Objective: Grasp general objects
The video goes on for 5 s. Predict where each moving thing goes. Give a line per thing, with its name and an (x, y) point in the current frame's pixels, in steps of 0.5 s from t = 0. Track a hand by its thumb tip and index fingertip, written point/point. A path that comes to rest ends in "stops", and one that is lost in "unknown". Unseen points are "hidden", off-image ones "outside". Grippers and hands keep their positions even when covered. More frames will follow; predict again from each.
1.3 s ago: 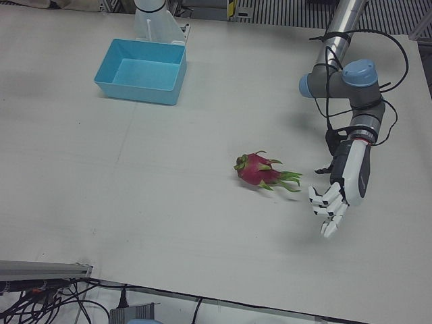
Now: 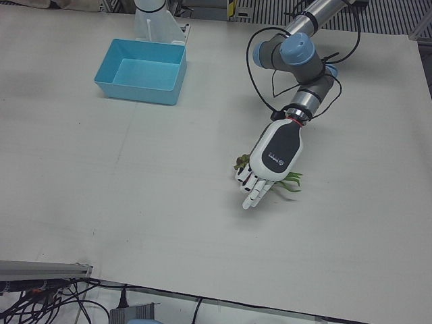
red dragon fruit with green leaves: (261, 171) (261, 171) (260, 171) (259, 170) (259, 171) (255, 169) (246, 161) (221, 139) (189, 112) (158, 72) (135, 40)
white five-fingered robot hand: (257, 159)/(237, 178) (252, 156)/(234, 177) (250, 157)/(231, 178) (248, 158)/(229, 179) (247, 160)/(229, 180) (245, 158)/(231, 175) (236, 149)/(222, 167) (211, 127)/(195, 142) (181, 100)/(160, 110) (153, 60)/(131, 65) (133, 29)/(110, 31)

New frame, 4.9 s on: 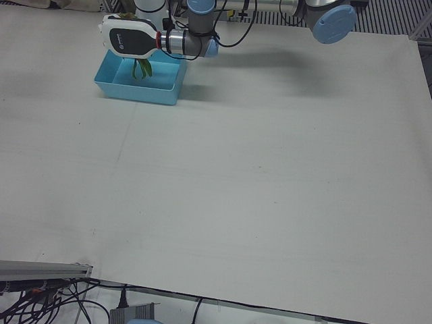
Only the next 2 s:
red dragon fruit with green leaves: (135, 40) (135, 39) (136, 56) (141, 64) (147, 63)
white five-fingered robot hand: (133, 30)/(110, 31) (133, 28)/(110, 30) (127, 27)/(92, 19) (143, 65)/(109, 57) (172, 120)/(147, 122)

